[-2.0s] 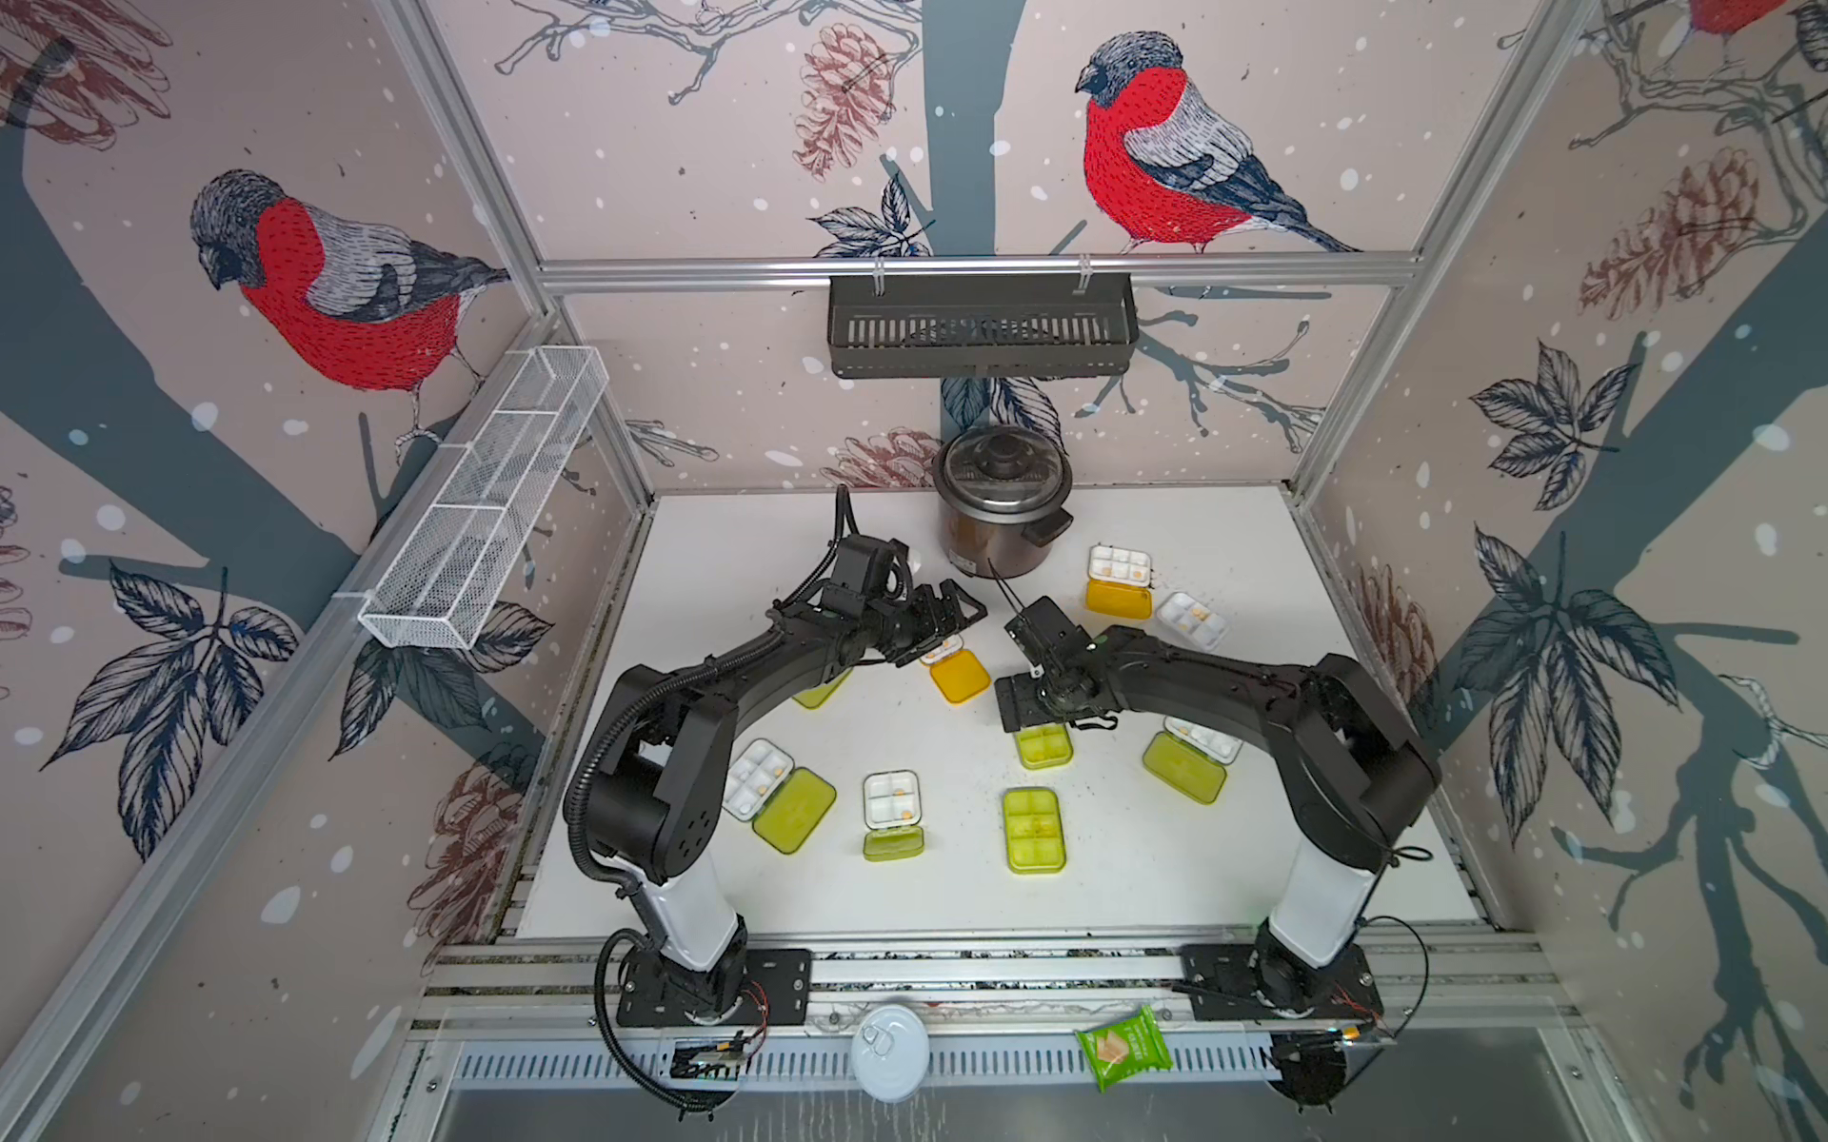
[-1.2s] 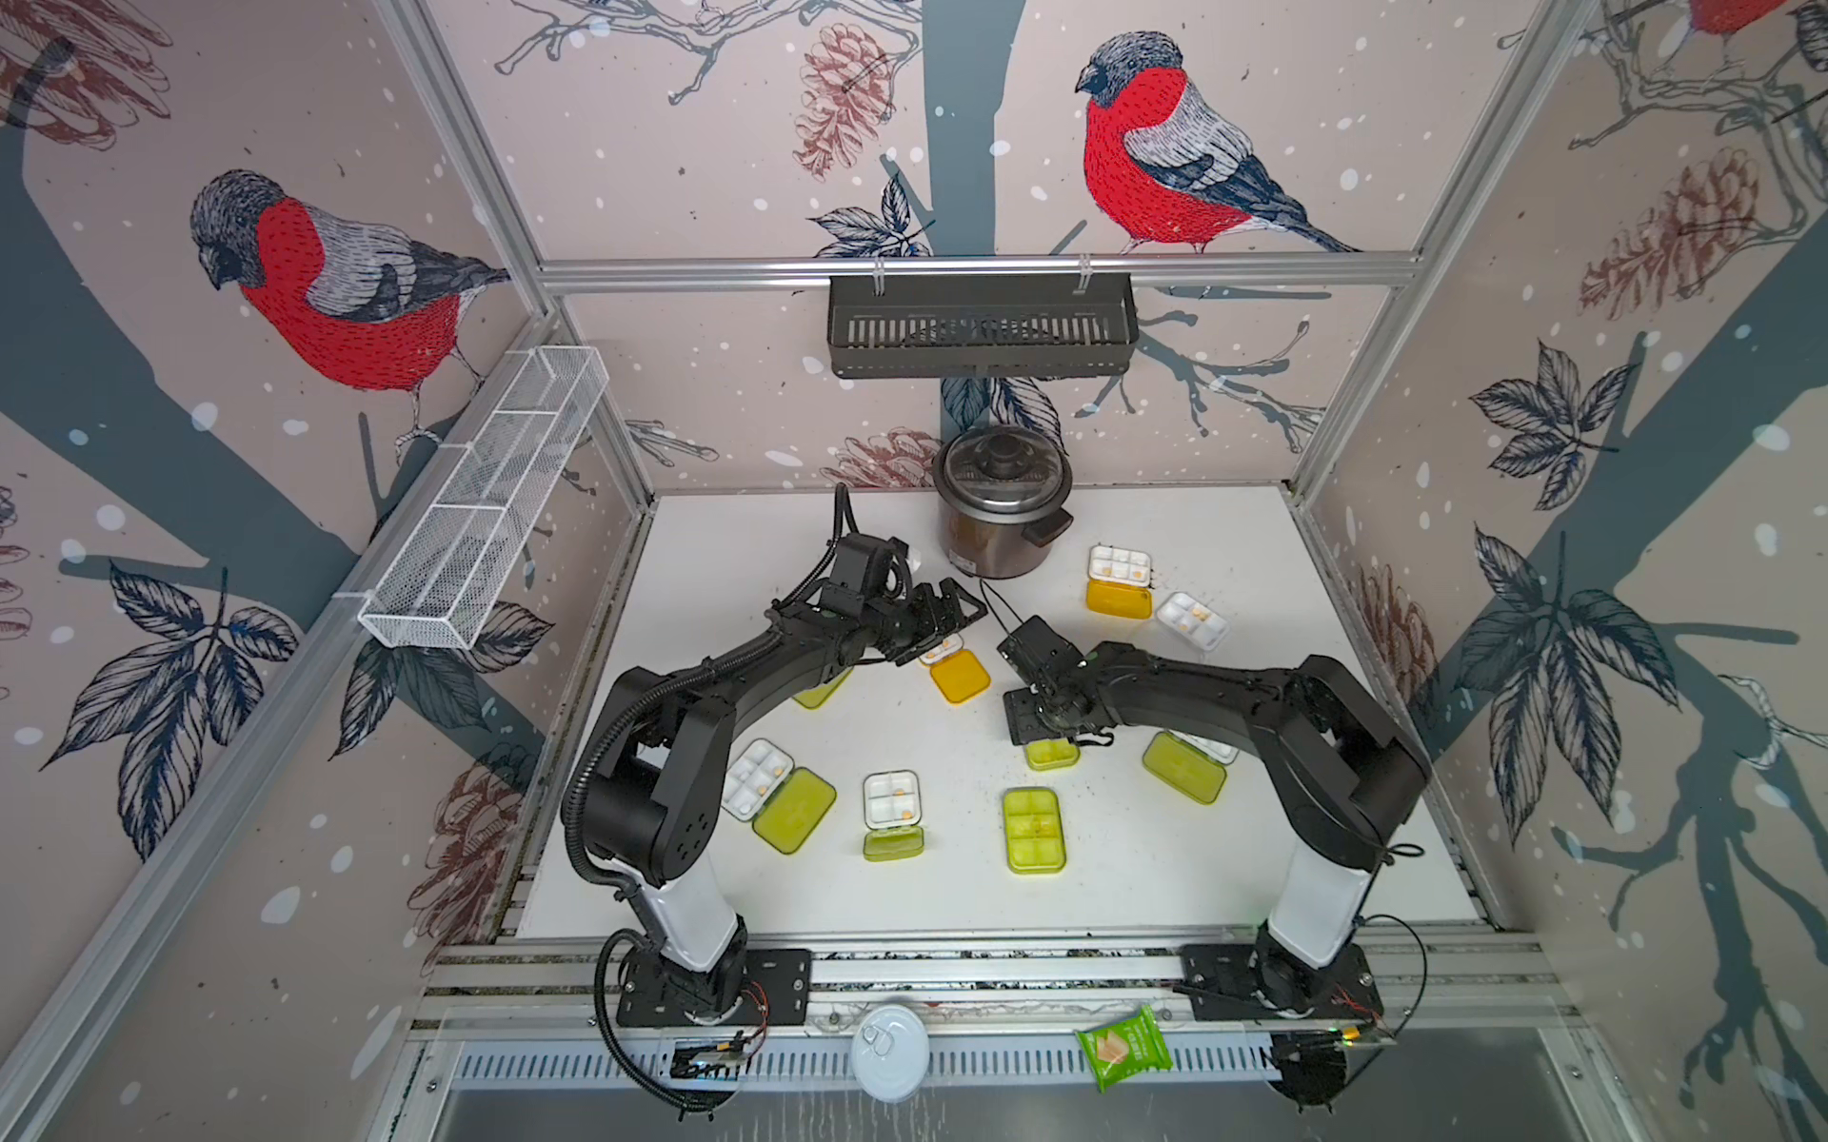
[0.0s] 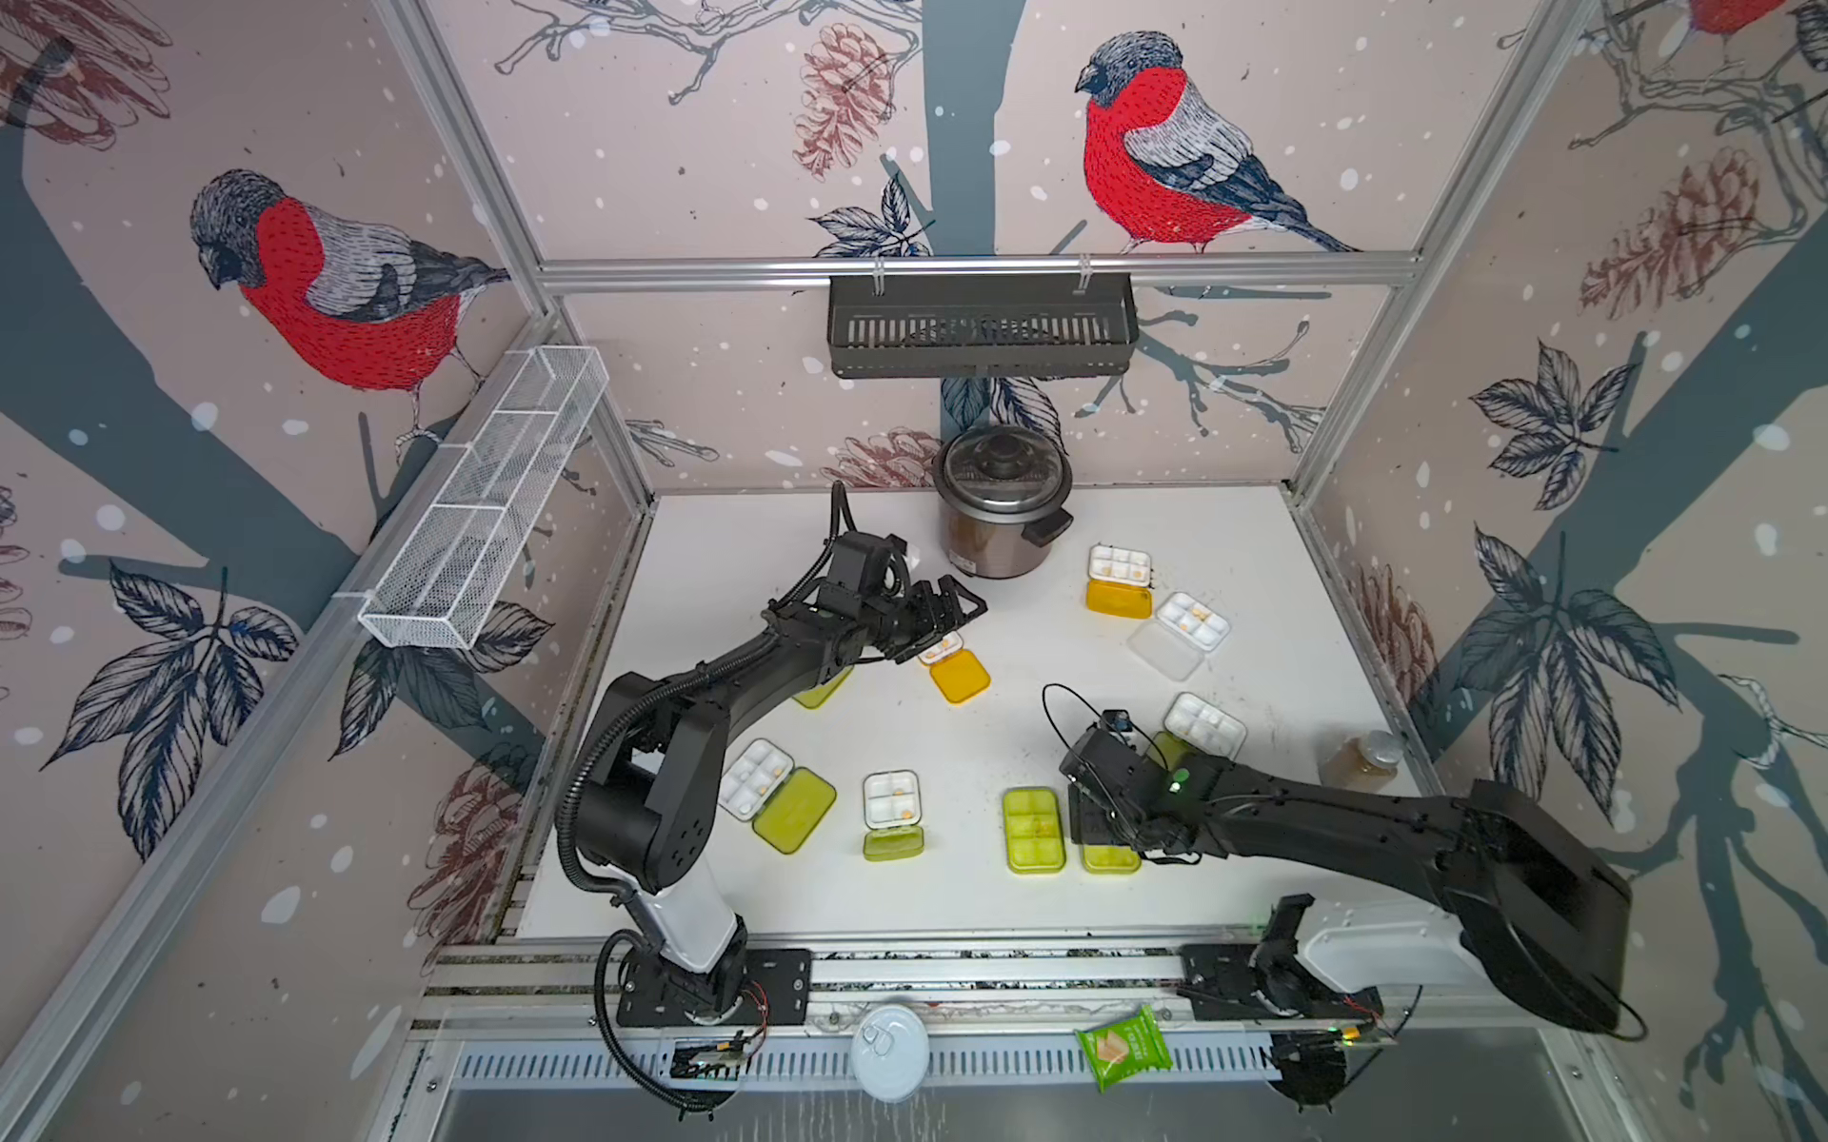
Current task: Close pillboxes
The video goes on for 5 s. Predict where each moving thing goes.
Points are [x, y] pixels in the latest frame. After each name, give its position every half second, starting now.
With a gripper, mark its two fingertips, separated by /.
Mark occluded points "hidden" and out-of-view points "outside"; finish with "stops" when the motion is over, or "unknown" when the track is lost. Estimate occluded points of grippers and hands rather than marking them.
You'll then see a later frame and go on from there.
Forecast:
white pillbox with green lid: [1191, 748] [1191, 748] [1191, 748] [1191, 748] [1191, 748] [1191, 748] [1191, 748] [1191, 748] [1158, 742] [1125, 737] [1123, 737]
robot's left gripper: [943, 634]/[984, 607] [942, 634]/[984, 607] [937, 619]/[979, 593] [920, 596]/[963, 572] [904, 597]/[946, 570] [909, 598]/[949, 570] [920, 610]/[957, 580] [933, 615]/[971, 587] [935, 614]/[974, 587] [940, 622]/[980, 597] [954, 624]/[996, 602]
robot's right gripper: [1074, 814]/[1127, 814] [1066, 803]/[1126, 804] [1056, 778]/[1119, 783] [1057, 767]/[1122, 773] [1049, 755]/[1114, 762] [1163, 667]/[1235, 701] [1197, 698]/[1257, 744] [1187, 709]/[1243, 753] [1121, 689]/[1179, 720] [1081, 647]/[1141, 668] [1130, 725]/[1191, 755]

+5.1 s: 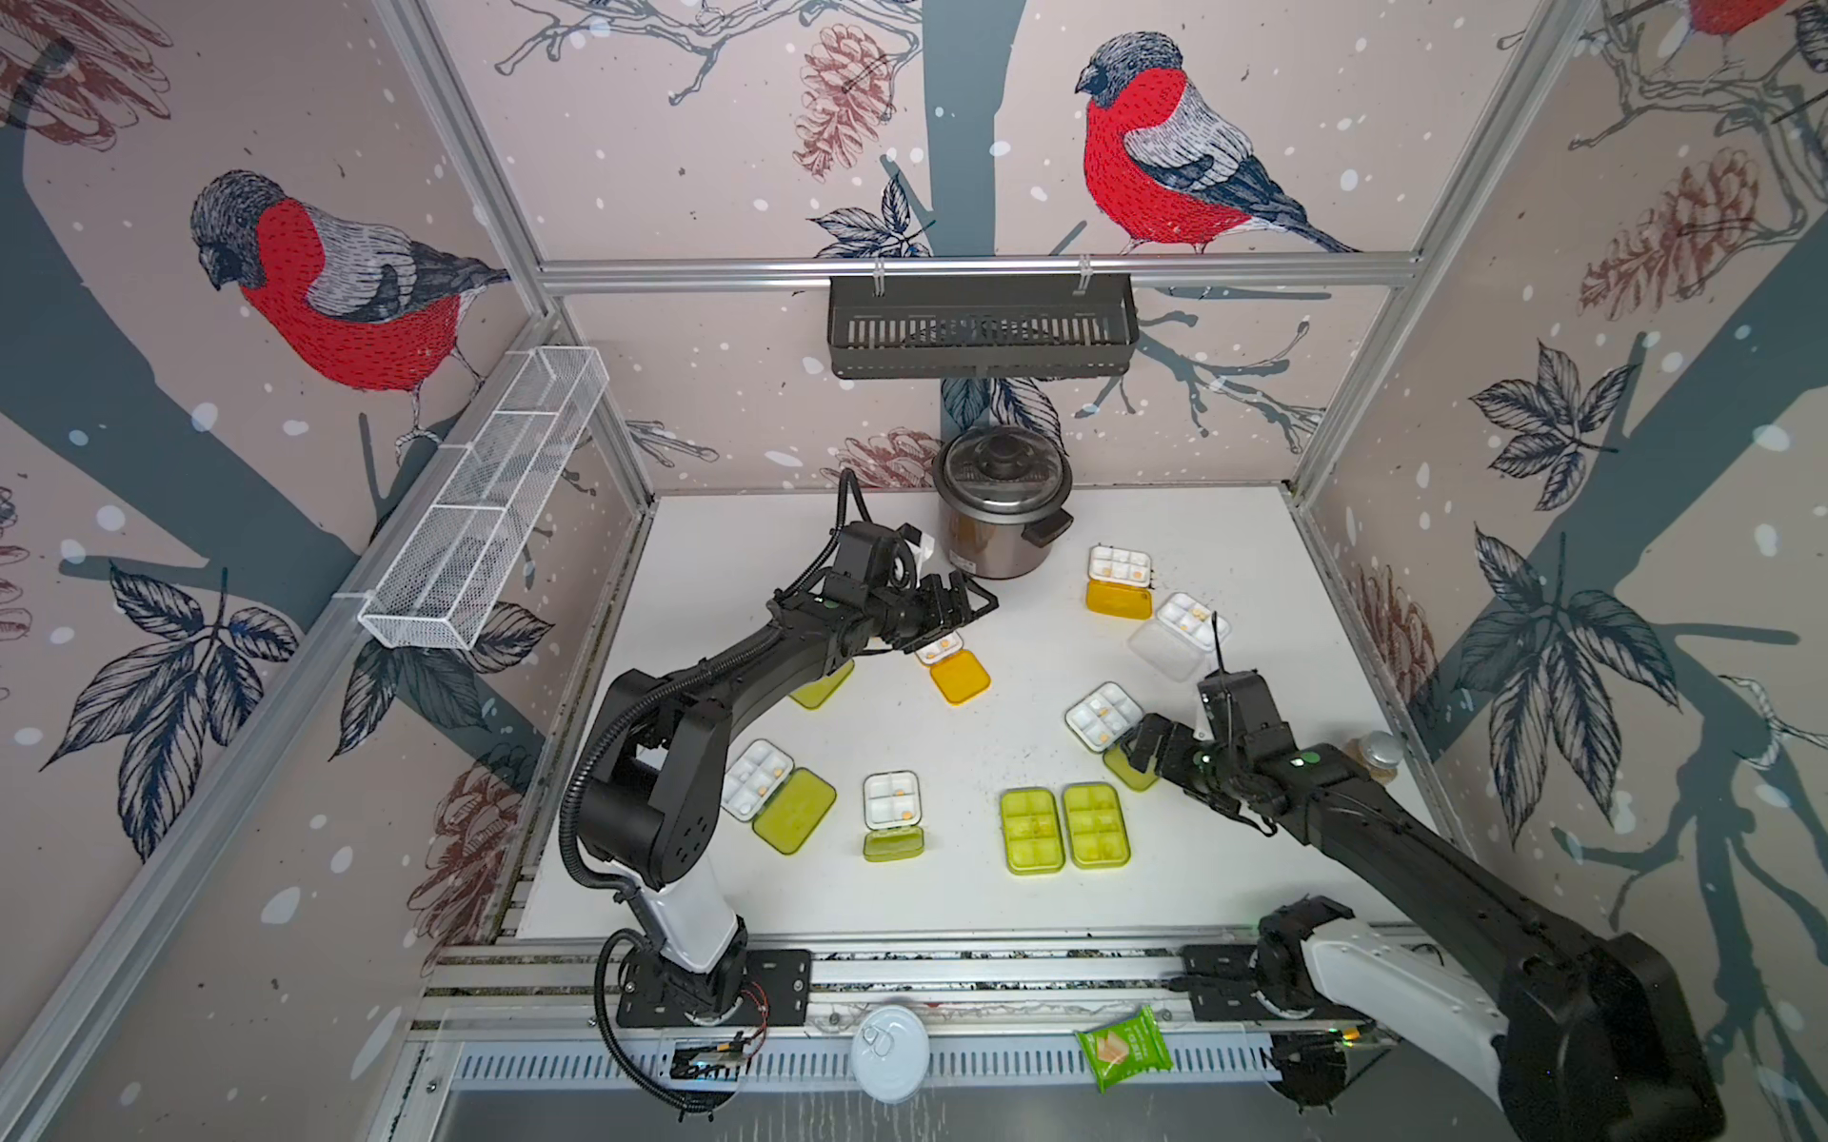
white pillbox with green lid: [1123, 737] [1123, 737] [1111, 728] [1100, 720] [1091, 714] [1087, 714] [1082, 714] [1078, 714] [1072, 714] [1062, 716] [1055, 717]
robot's left gripper: [954, 624]/[996, 602] [955, 620]/[997, 600] [957, 625]/[999, 604] [961, 633]/[1003, 612] [1006, 688]/[1051, 673] [1018, 714]/[1063, 697] [1026, 730]/[1071, 713] [1031, 733]/[1075, 715] [1021, 715]/[1068, 697] [990, 660]/[1032, 639] [983, 652]/[1023, 629]
robot's right gripper: [1125, 743]/[1185, 775] [1119, 750]/[1177, 784] [1112, 711]/[1167, 744] [1084, 671]/[1135, 696] [1100, 685]/[1154, 706] [1089, 696]/[1141, 715] [1080, 692]/[1130, 708] [1072, 691]/[1118, 707] [1066, 687]/[1113, 701] [1046, 691]/[1096, 699] [1027, 705]/[1079, 711]

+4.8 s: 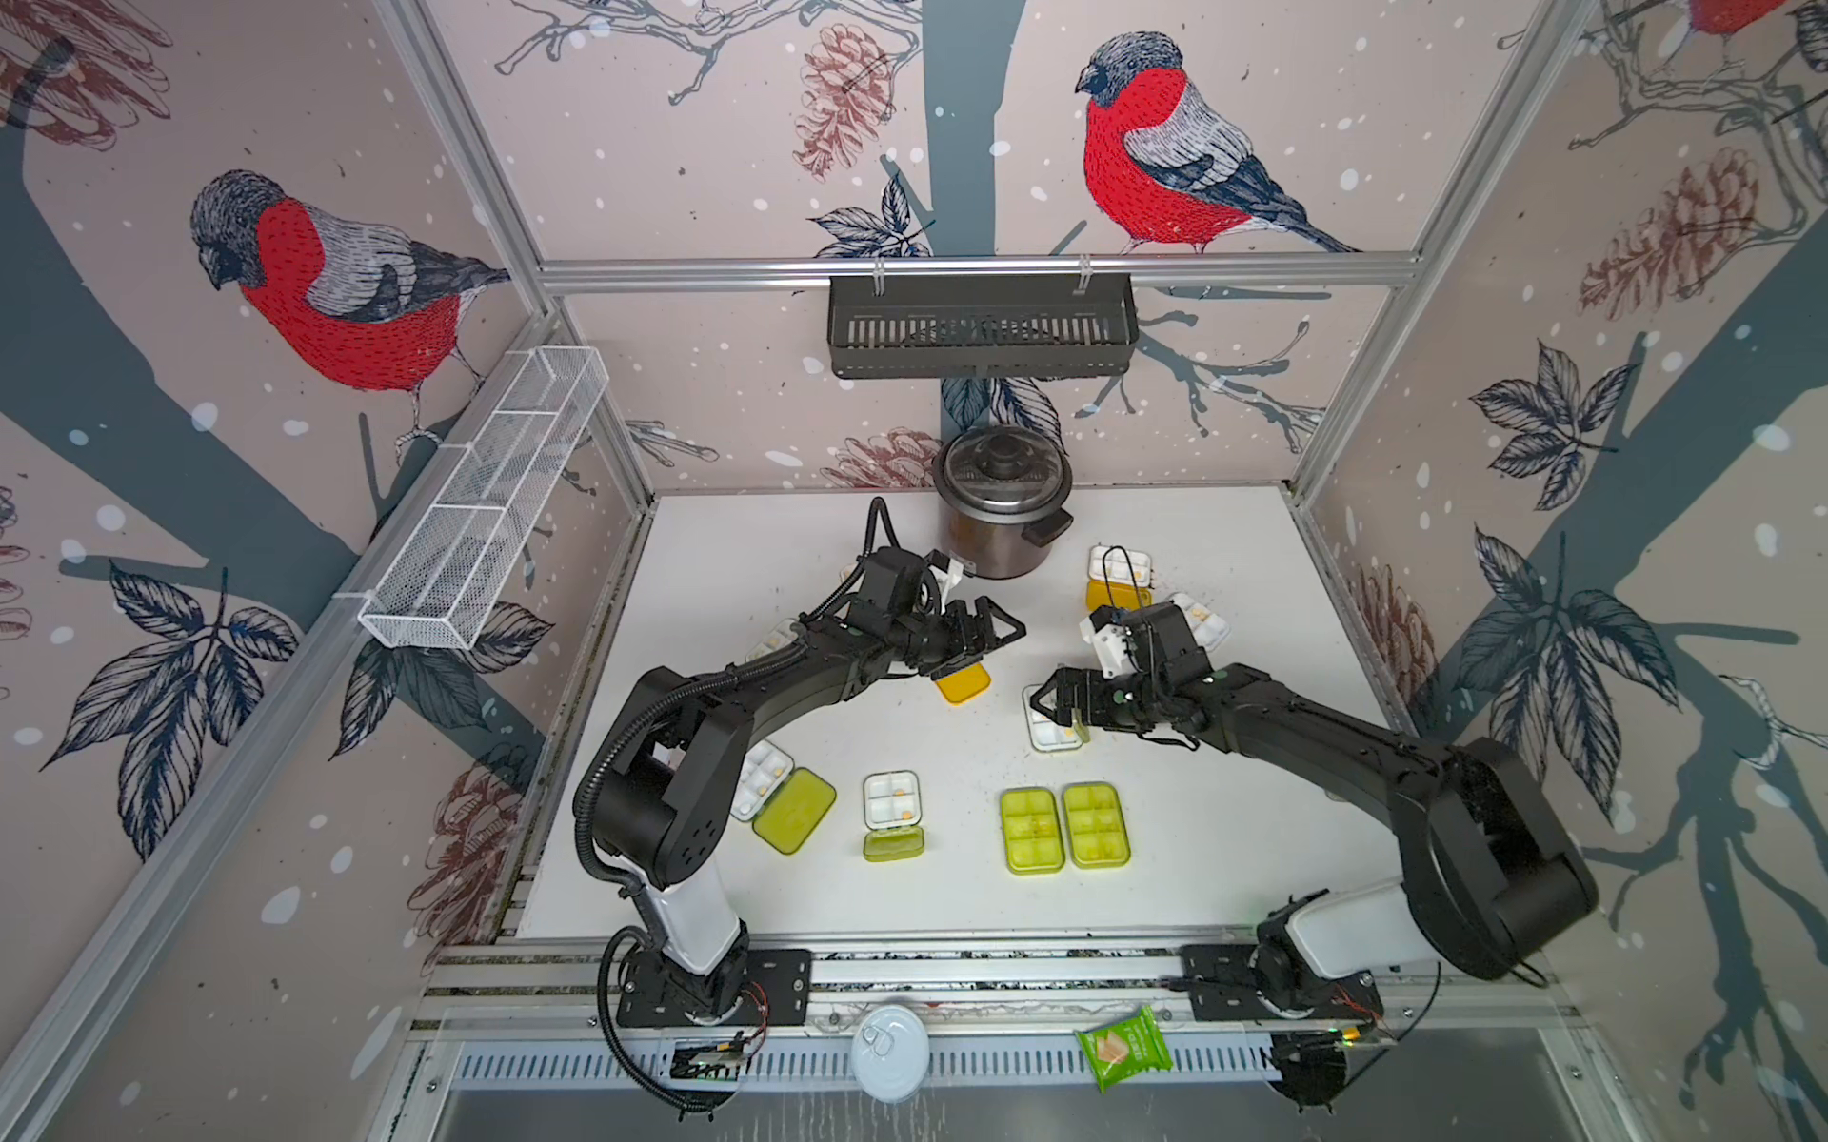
white pillbox with green lid: [1057, 717] [1051, 717] [1051, 717] [1051, 717] [1051, 717] [1052, 717] [1061, 715] [1084, 712] [1110, 739] [1136, 773] [1155, 796]
robot's right gripper: [1032, 702]/[1083, 709] [1025, 702]/[1078, 707] [1041, 707]/[1102, 705] [1042, 710]/[1103, 708] [1037, 704]/[1099, 701] [1021, 706]/[1084, 700] [1024, 712]/[1078, 706] [1049, 701]/[1098, 698] [1120, 753]/[1173, 755] [1132, 783]/[1185, 794] [1121, 755]/[1189, 771]

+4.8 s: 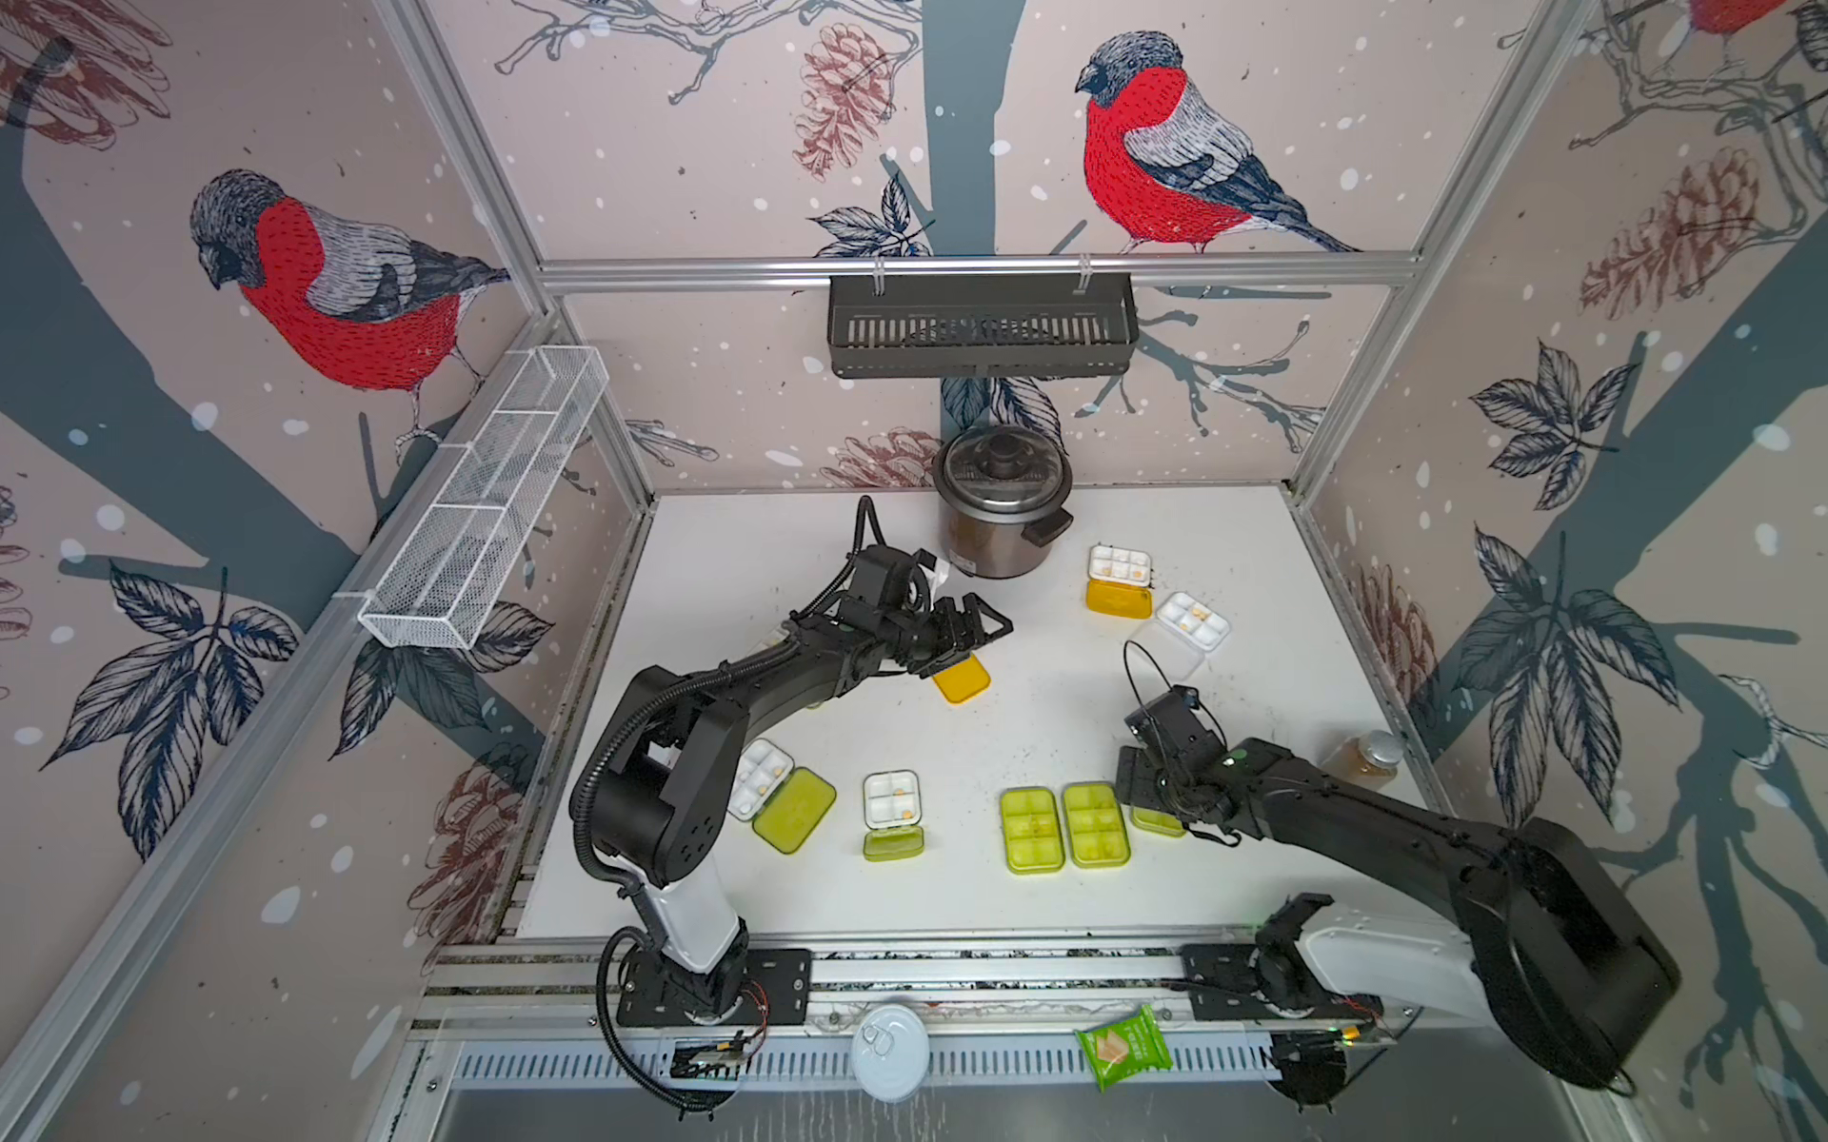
robot's right gripper: [1124, 777]/[1187, 790] [1127, 717]/[1180, 733] [1119, 744]/[1147, 750] [1104, 765]/[1135, 771] [1100, 727]/[1138, 734] [1125, 675]/[1177, 689] [1195, 596]/[1257, 632] [1197, 574]/[1250, 607] [1196, 586]/[1249, 614] [1188, 596]/[1241, 621] [1169, 615]/[1223, 639]

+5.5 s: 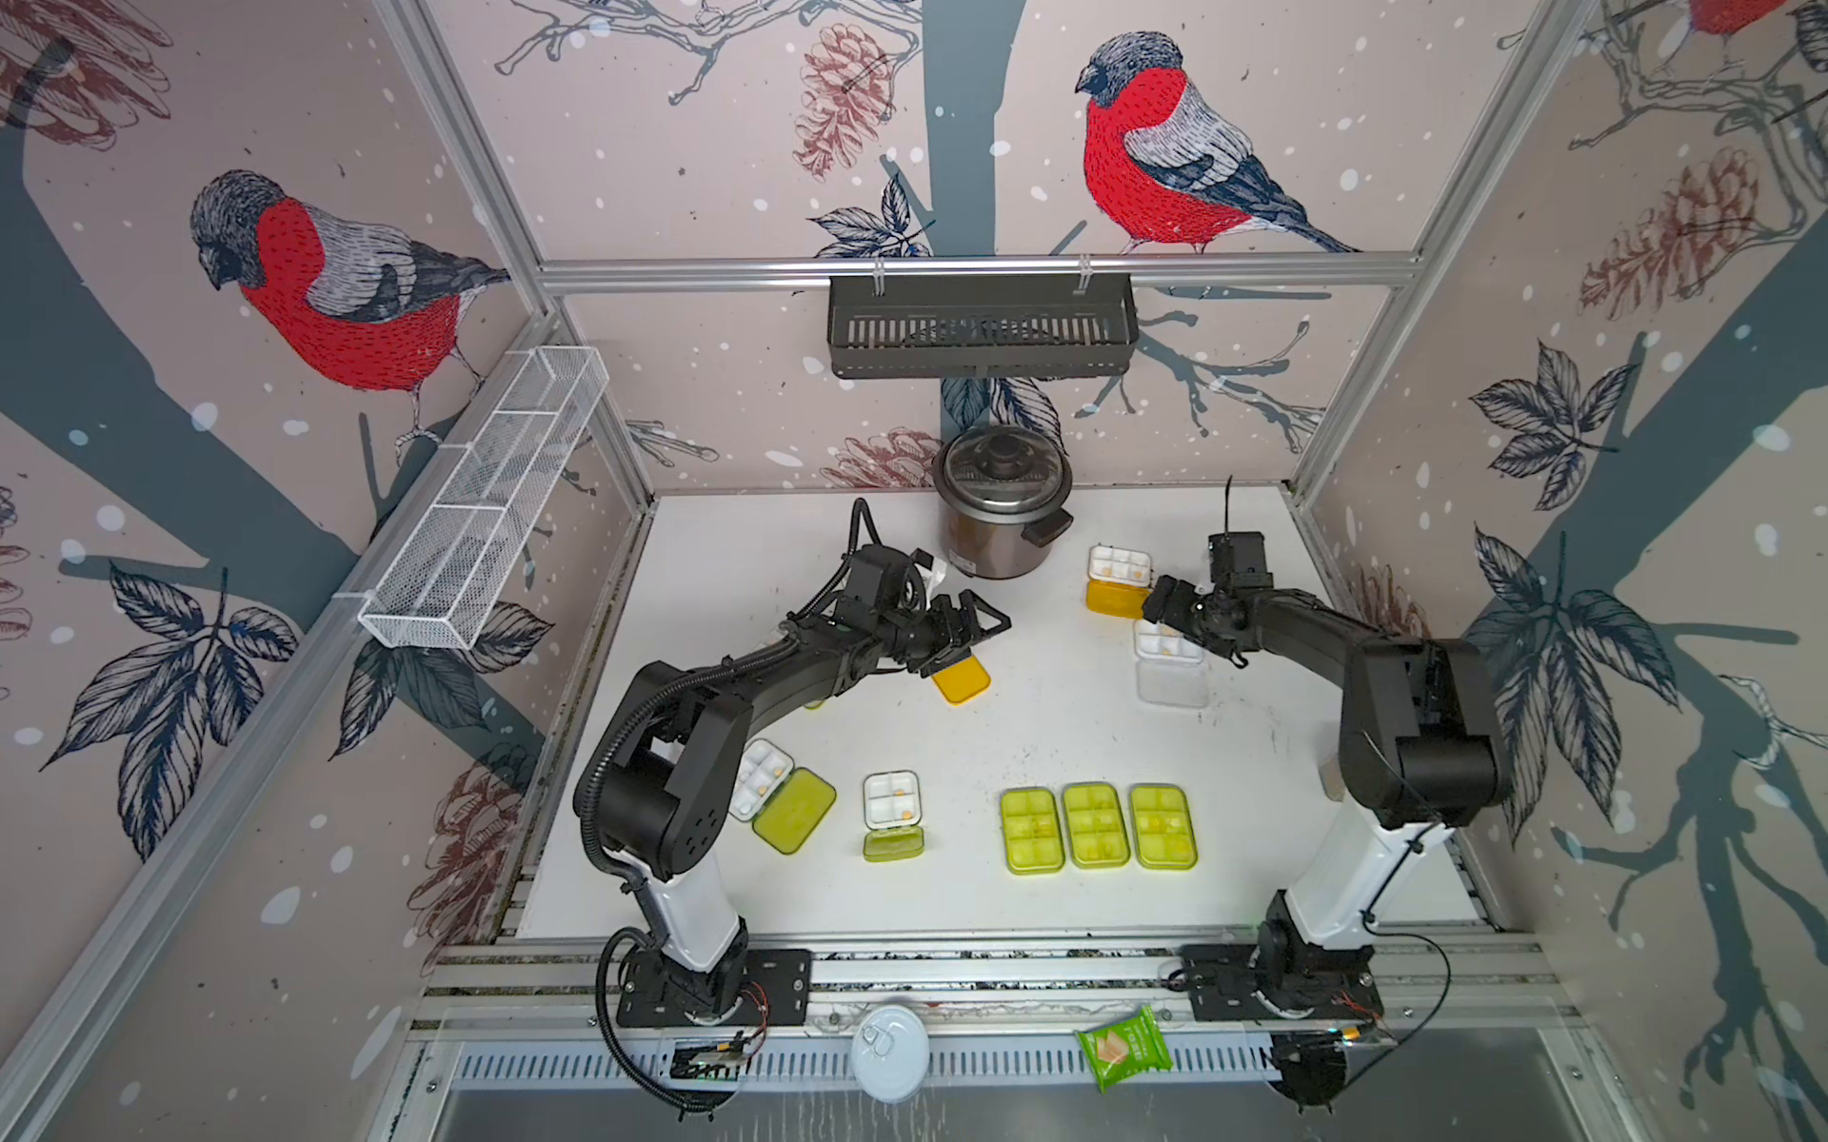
white pillbox with clear lid: [1171, 662] [1162, 667] [1160, 668] [1149, 676] [1118, 697] [1114, 697] [1113, 697] [1112, 697] [1108, 695] [1101, 691] [1090, 686]
robot's left gripper: [972, 649]/[1009, 623] [972, 651]/[1010, 624] [973, 651]/[1010, 625] [976, 654]/[1013, 627] [981, 658]/[1018, 632] [1006, 678]/[1046, 657] [1026, 700]/[1067, 686] [1053, 707]/[1093, 702] [1057, 712]/[1096, 707] [1061, 721]/[1101, 717] [1034, 677]/[1077, 671]
robot's right gripper: [1144, 606]/[1194, 630] [1100, 601]/[1148, 620] [1139, 587]/[1194, 611] [1111, 613]/[1164, 633] [1040, 645]/[1090, 651] [1099, 634]/[1150, 654] [1126, 687]/[1174, 720] [1121, 684]/[1163, 716] [1118, 681]/[1154, 714] [1113, 657]/[1147, 686] [1098, 651]/[1138, 678]

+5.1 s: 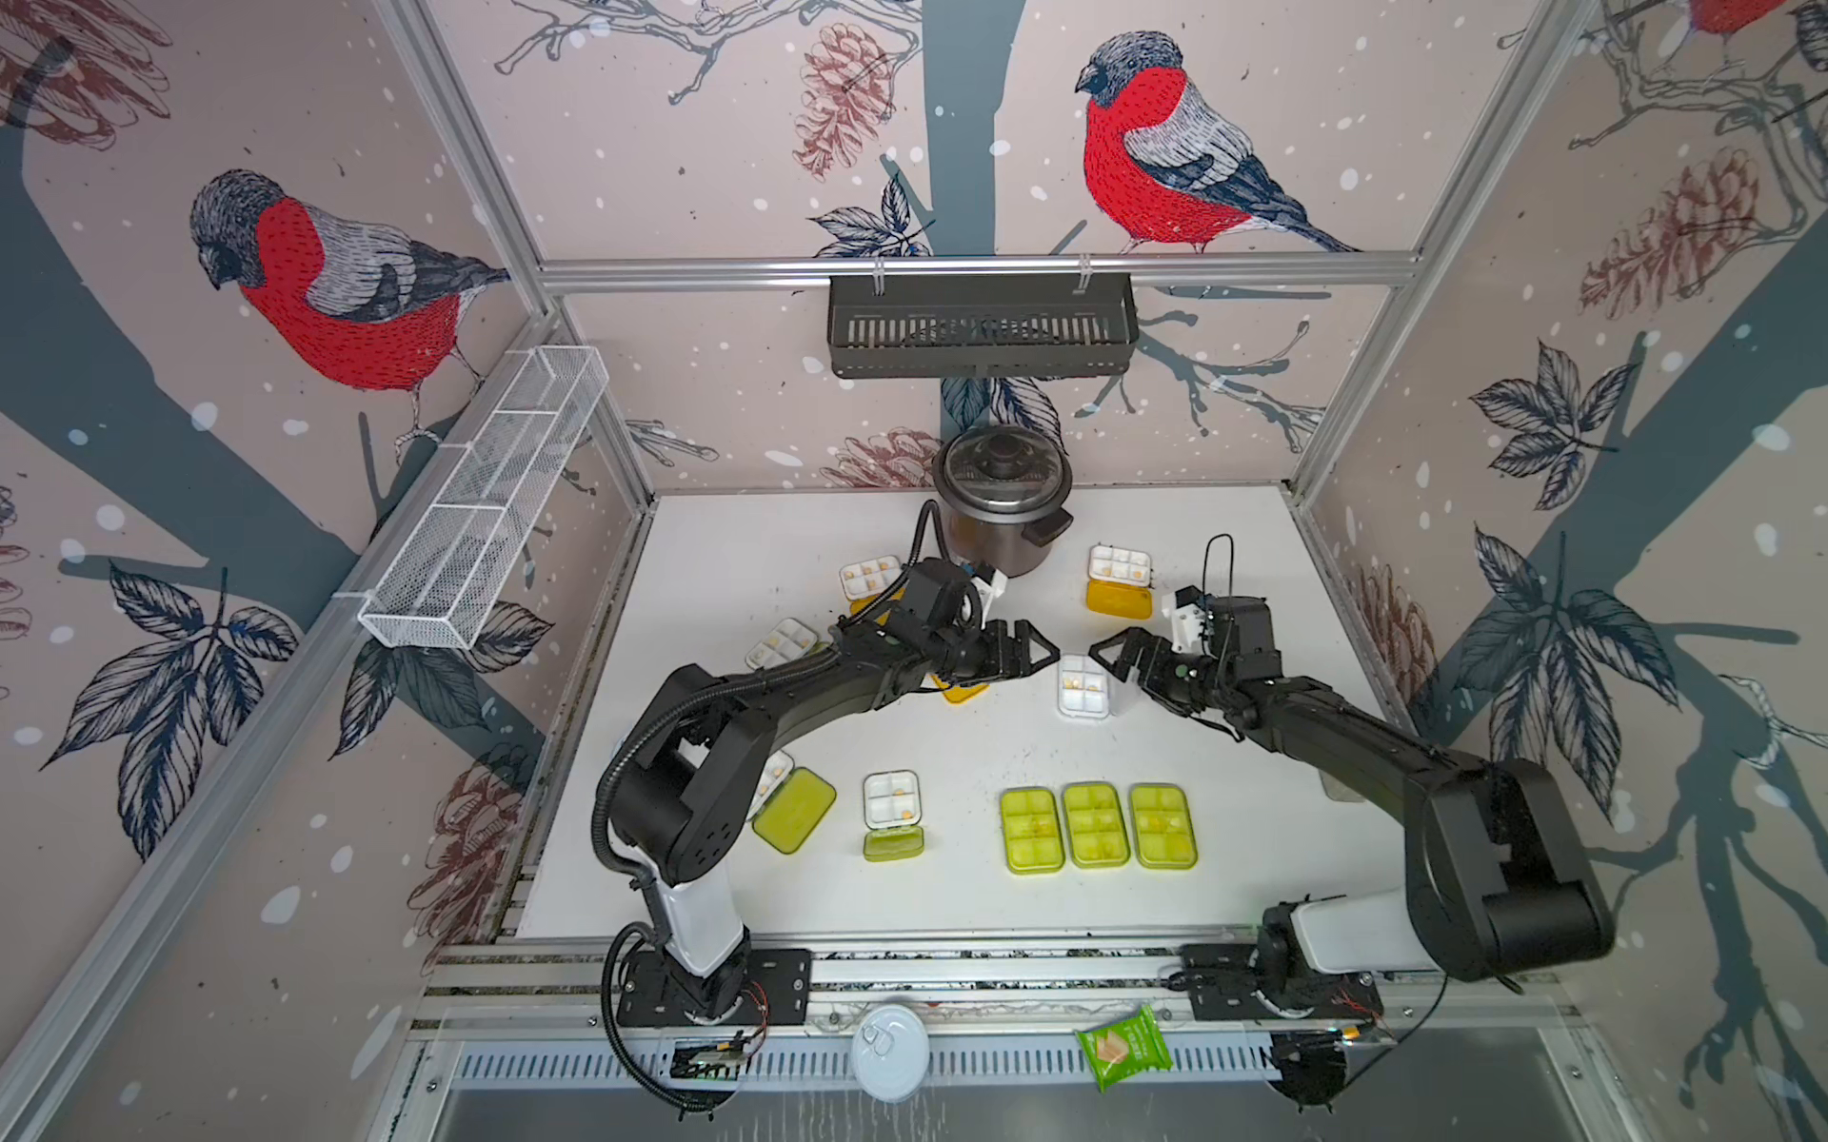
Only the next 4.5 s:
white pillbox with clear lid: [1088, 685] [1083, 685] [1083, 685] [1083, 685] [1083, 685] [1083, 685] [1075, 693] [1046, 725] [1016, 756] [991, 782]
robot's left gripper: [1014, 664]/[1058, 655] [974, 642]/[1018, 626] [971, 643]/[1014, 625] [973, 646]/[1015, 626] [974, 646]/[1016, 627] [973, 646]/[1014, 626] [969, 639]/[1010, 619] [962, 631]/[1002, 609] [931, 611]/[968, 586] [924, 608]/[961, 582]
robot's right gripper: [1092, 652]/[1133, 678] [1067, 650]/[1112, 673] [1071, 658]/[1124, 676] [1090, 676]/[1149, 681] [1083, 673]/[1139, 678] [1061, 668]/[1120, 672] [1052, 671]/[1105, 674] [1048, 666]/[1096, 668] [1000, 690]/[1049, 687] [950, 789]/[1001, 780]

